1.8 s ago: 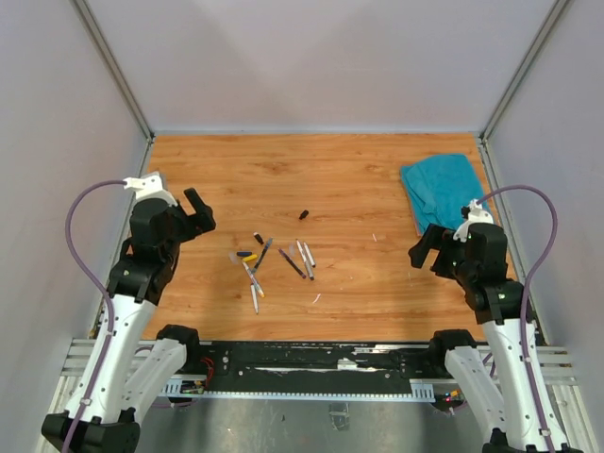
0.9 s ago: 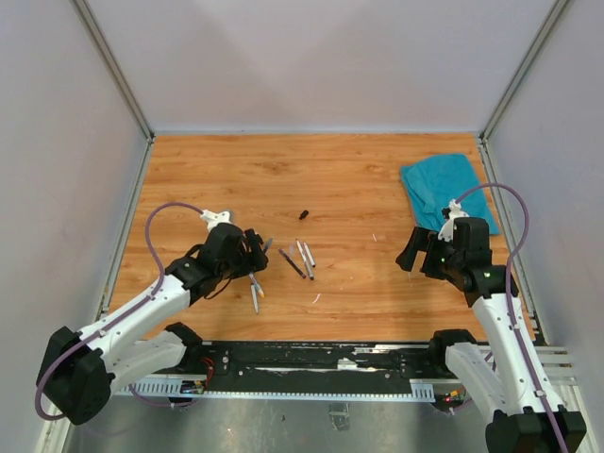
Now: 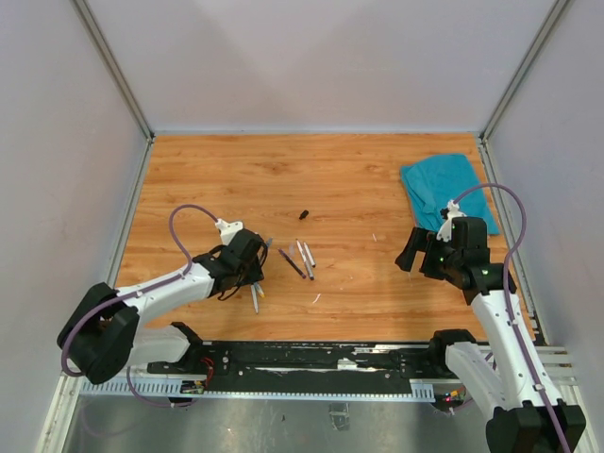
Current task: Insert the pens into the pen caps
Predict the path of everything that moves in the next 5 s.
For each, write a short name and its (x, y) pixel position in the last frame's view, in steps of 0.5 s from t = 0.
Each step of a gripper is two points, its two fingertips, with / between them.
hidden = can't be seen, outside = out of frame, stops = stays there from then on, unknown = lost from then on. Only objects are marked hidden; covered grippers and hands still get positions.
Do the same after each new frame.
white pen with yellow end: (253, 279) (253, 279) (255, 278) (258, 270) (264, 263) (282, 267) (304, 273) (313, 276) stops
short white marker: (255, 299) (255, 299) (248, 301) (233, 306) (222, 310) (215, 314) (211, 315) stops
robot's left gripper: (247, 276)/(259, 272) (249, 275)/(256, 273) (252, 272)/(255, 271) (255, 266)/(258, 265) (262, 255)/(264, 254) (282, 261)/(284, 262) (307, 267)/(309, 268) (315, 272)/(317, 273) (316, 273)/(318, 274) (312, 272)/(321, 276) (319, 278)/(321, 279)
robot's right gripper: (398, 260)/(428, 267) (397, 261)/(428, 268) (397, 261)/(428, 268) (396, 257)/(427, 264) (389, 258)/(417, 264) (365, 260)/(389, 263) (342, 256)/(357, 261) (323, 260)/(333, 265) (316, 259)/(318, 260) stops

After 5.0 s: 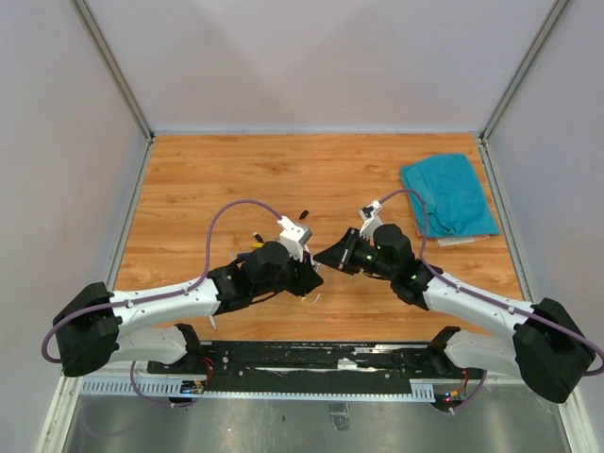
white pen with yellow end: (312, 277) (310, 276) (308, 275) (312, 274) (316, 271) (316, 269) (312, 268) (298, 256) (281, 241) (244, 221) (199, 207)
robot's left gripper: (319, 278)/(321, 279) (314, 278)/(316, 279) (313, 278)/(316, 279) (310, 275)/(319, 279) (315, 278)/(318, 280) (314, 282)/(319, 284) (311, 283)/(312, 284) (298, 273)/(300, 274) (282, 259)/(284, 259) (248, 234)/(250, 234) (209, 223)/(211, 223)
robot's right gripper: (316, 256)/(317, 256) (315, 252)/(326, 255) (307, 265)/(311, 266) (314, 263)/(315, 263) (319, 260)/(320, 260) (318, 259)/(319, 259) (314, 258)/(323, 259) (338, 251)/(360, 248) (365, 262)/(394, 254) (355, 262)/(383, 250) (314, 253)/(335, 239)

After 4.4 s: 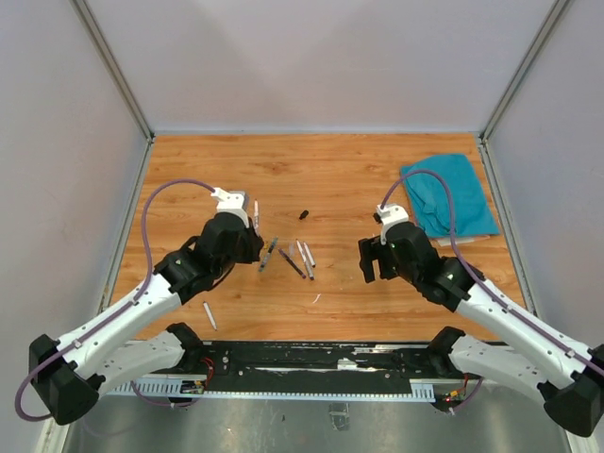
white pen with yellow end: (257, 226) (212, 211) (192, 209) (187, 211) (188, 212) (189, 212) (189, 212) (189, 212) (193, 212) (201, 209) (207, 208)
robot's left gripper: (259, 242)/(261, 242) (224, 223)/(226, 223) (201, 227)/(203, 226) (199, 229)/(201, 229) (198, 229)/(201, 229) (199, 229)/(201, 229) (199, 229)/(202, 228) (199, 229)/(202, 228) (200, 229)/(202, 229) (212, 227)/(214, 227) (215, 226)/(217, 225)
robot's right gripper: (362, 263)/(390, 252) (327, 257)/(350, 243) (277, 242)/(291, 230) (258, 241)/(266, 230) (258, 248)/(265, 238) (255, 256)/(261, 246) (255, 255)/(260, 246) (255, 249)/(256, 248) (260, 238)/(261, 236) (327, 275)/(328, 273) (335, 290)/(335, 289)

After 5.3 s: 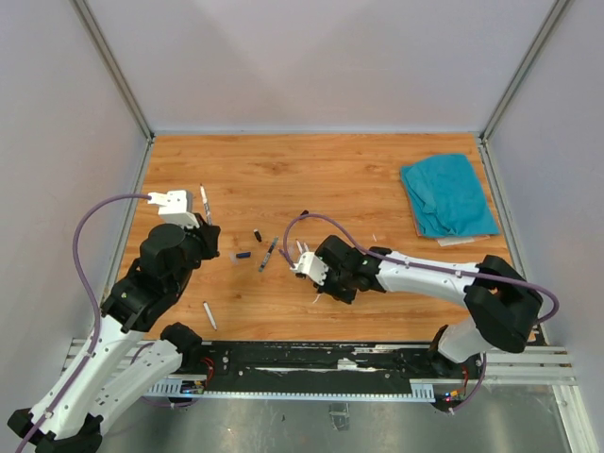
robot's right gripper: (335, 298)/(335, 297) (330, 300)/(331, 294) (322, 287)/(342, 268) (329, 293)/(358, 291) (322, 291)/(347, 292) (323, 292)/(342, 293) (324, 292)/(338, 292) (320, 297)/(331, 291) (321, 302)/(331, 287) (320, 294)/(342, 280) (320, 291)/(341, 292)

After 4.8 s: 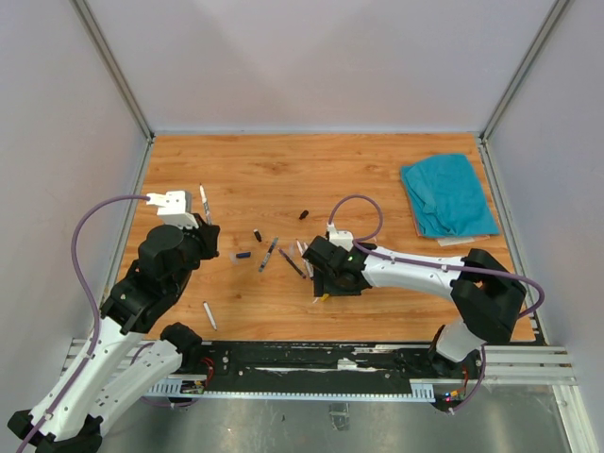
white pen with yellow end: (206, 210) (206, 210) (206, 210) (206, 210) (206, 210) (210, 210) (234, 218) (269, 233) (305, 248) (320, 257) (323, 259)
yellow pen cap: (327, 295) (327, 295) (328, 295) (329, 294) (329, 294) (334, 295) (343, 279) (348, 251) (354, 222) (345, 213) (337, 215)
robot's left gripper: (215, 226)/(217, 226) (215, 226)/(217, 226) (214, 226)/(216, 226) (214, 226)/(216, 226) (214, 226)/(216, 225) (216, 226)/(218, 226) (234, 228)/(236, 228) (274, 248)/(276, 248) (311, 266)/(312, 267) (325, 278)/(326, 280) (325, 277)/(326, 278)
robot's right gripper: (321, 293)/(344, 292) (321, 291)/(335, 292) (325, 293)/(333, 294) (326, 292)/(335, 292) (326, 291)/(334, 290) (329, 290)/(332, 290) (350, 285)/(353, 285) (354, 250)/(356, 251) (357, 215)/(359, 214) (346, 206)/(347, 205) (338, 210)/(339, 210)

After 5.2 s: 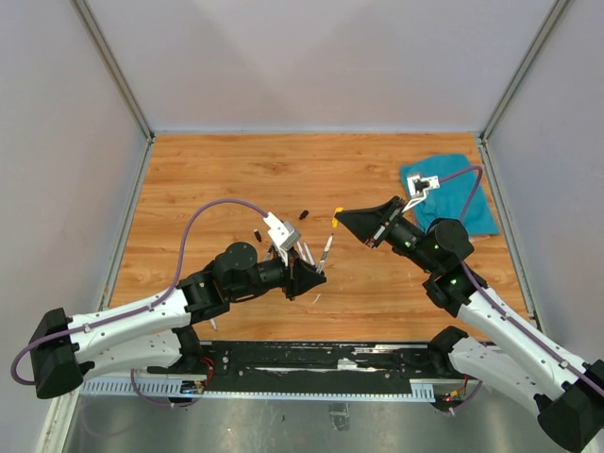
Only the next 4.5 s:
white pen with yellow end: (323, 259) (323, 259) (323, 258) (325, 256) (325, 251) (320, 253) (320, 253) (319, 255) (314, 260) (312, 270)
yellow pen cap: (336, 217) (335, 222) (334, 225) (331, 228) (330, 222) (326, 225) (326, 227) (324, 229) (319, 236) (317, 246)
robot's left gripper: (325, 277)/(326, 278) (324, 276)/(325, 277) (324, 276)/(325, 277) (328, 271)/(329, 273) (331, 261)/(332, 262) (324, 265)/(325, 266) (323, 265)/(324, 267) (323, 266)/(324, 267) (318, 271)/(319, 273) (315, 279)/(316, 280)
robot's right gripper: (337, 213)/(339, 212) (336, 218)/(337, 217) (334, 221)/(335, 221) (333, 226)/(334, 225) (334, 238)/(342, 228) (341, 216)/(357, 206) (322, 218)/(331, 213) (320, 219)/(321, 218) (313, 227)/(314, 226) (310, 239)/(311, 237)

